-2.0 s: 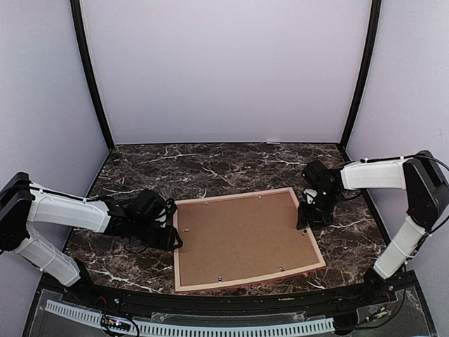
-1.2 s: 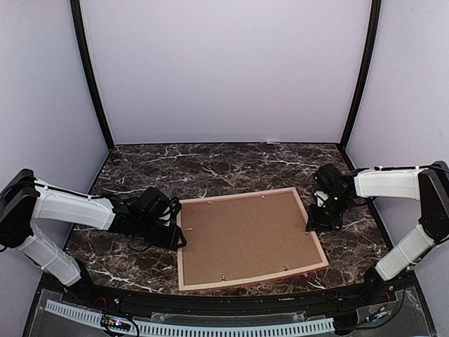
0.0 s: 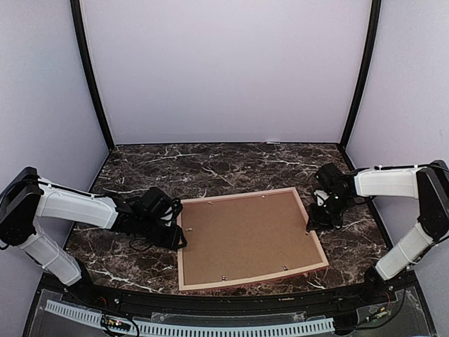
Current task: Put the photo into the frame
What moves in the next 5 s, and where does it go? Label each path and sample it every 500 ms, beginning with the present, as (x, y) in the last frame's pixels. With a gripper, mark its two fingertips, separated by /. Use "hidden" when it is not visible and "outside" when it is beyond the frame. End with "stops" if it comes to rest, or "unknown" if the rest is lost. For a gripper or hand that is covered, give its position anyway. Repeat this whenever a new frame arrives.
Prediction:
robot's right gripper: (308, 228)/(316, 229) (310, 224)/(320, 225) (310, 230)/(319, 231) (309, 232)/(318, 233) (308, 231)/(317, 232) (303, 231)/(313, 231) (303, 231)/(313, 231) (301, 232)/(313, 232) (300, 235)/(314, 234) (303, 239)/(316, 238) (305, 240)/(320, 238)

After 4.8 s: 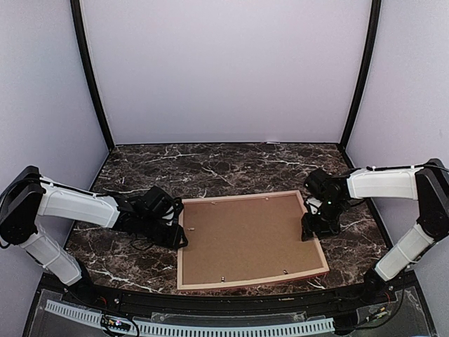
pink picture frame: (248, 236) (250, 236) (250, 237) (250, 238) (250, 239) (243, 233) stops
robot's left gripper: (178, 243)/(187, 244) (181, 242)/(187, 243) (182, 240)/(188, 241) (182, 240)/(187, 240) (183, 239)/(187, 239) (177, 237)/(182, 237) (172, 235)/(181, 235) (173, 236)/(181, 236) stops
robot's right gripper: (303, 239)/(318, 238) (307, 240)/(322, 239) (311, 239)/(327, 238) (309, 244)/(324, 244) (310, 249)/(320, 250) (304, 241)/(311, 241) (292, 229)/(306, 229) (296, 232)/(311, 232) (297, 235)/(313, 236) (300, 237)/(313, 237) (302, 238)/(312, 238)

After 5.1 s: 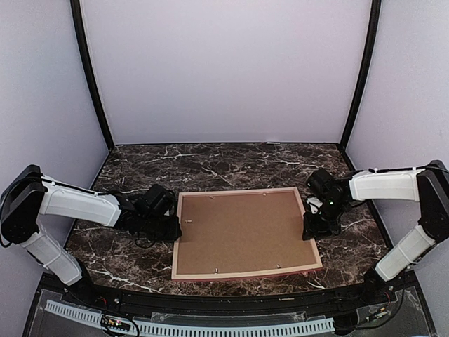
robot's left gripper: (176, 235)/(181, 235) (176, 235)/(181, 235) (176, 235)/(181, 235) (176, 235)/(182, 235) (171, 235)/(186, 235) (168, 224)/(188, 223) (172, 217)/(191, 215) (172, 220)/(187, 218) (171, 220)/(188, 218) stops
robot's right gripper: (303, 238)/(312, 238) (306, 237)/(312, 237) (307, 237)/(312, 237) (302, 228)/(313, 229) (302, 224)/(307, 224) stops

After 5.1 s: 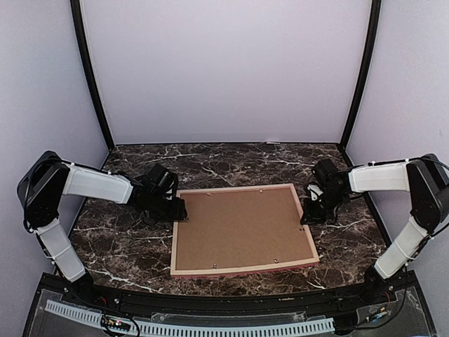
pink picture frame: (240, 226) (240, 226) (240, 226) (240, 226) (240, 226) (240, 226) (238, 222) (229, 214) (228, 213) stops
robot's left gripper: (171, 217)/(187, 216) (172, 218)/(188, 218) (173, 222)/(187, 222) (175, 223)/(184, 223) (176, 223)/(181, 222) (175, 224)/(186, 223) (173, 218)/(189, 218) (209, 220)/(225, 231) (247, 242)/(253, 258) (243, 248)/(245, 255) (244, 250)/(245, 254)
robot's right gripper: (302, 222)/(305, 222) (302, 222)/(306, 222) (302, 222)/(306, 223) (302, 222)/(306, 223) (302, 222)/(305, 223) (302, 222)/(305, 223) (299, 220)/(303, 221) (287, 213)/(291, 214) (287, 212)/(295, 215) (291, 224)/(300, 227) (289, 222)/(299, 225)

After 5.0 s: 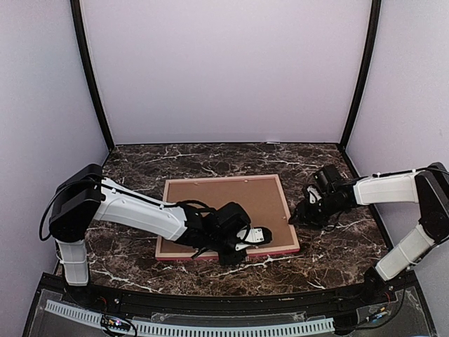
pink picture frame: (224, 213) (222, 213) (218, 212) (218, 211) (217, 205) (217, 202) (217, 196) (217, 185) (226, 152) (209, 173) (205, 192)
robot's left gripper: (244, 250)/(245, 254) (244, 246)/(245, 251) (242, 244)/(243, 248) (237, 228)/(246, 249) (230, 222)/(238, 246) (228, 222)/(232, 237) (228, 222)/(229, 230) (231, 200)/(233, 208) (238, 118)/(243, 125) (203, 120)/(208, 119) (180, 152)/(183, 148)
robot's right gripper: (289, 222)/(299, 225) (286, 226)/(297, 232) (285, 223)/(288, 226) (285, 222)/(288, 225) (284, 213)/(287, 217) (284, 213)/(287, 217) (282, 200)/(289, 209) (297, 148)/(305, 159) (311, 131)/(319, 142) (313, 141)/(321, 152) (311, 151)/(318, 162)

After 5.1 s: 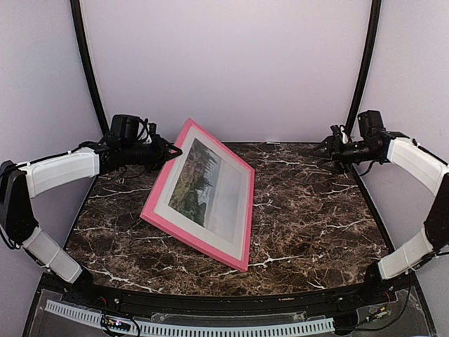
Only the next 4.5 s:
pink picture frame: (206, 196) (217, 207) (223, 218) (225, 229) (225, 230) (225, 230) (224, 229) (215, 215) (207, 204) (204, 199)
robot's left gripper: (178, 156)/(181, 152) (178, 188)/(185, 177) (183, 217)/(192, 204) (178, 236)/(192, 220) (161, 219)/(182, 209) (165, 180)/(189, 178) (174, 180)/(196, 181) (176, 178)/(196, 179) (170, 201)/(187, 198) (161, 199)/(181, 195)
robot's right gripper: (309, 153)/(317, 164) (289, 182)/(298, 192) (281, 203)/(292, 211) (280, 209)/(292, 216) (274, 243)/(289, 244) (269, 280)/(285, 275) (267, 286)/(283, 281) (269, 245)/(286, 246) (261, 212)/(276, 217) (260, 189)/(274, 195)

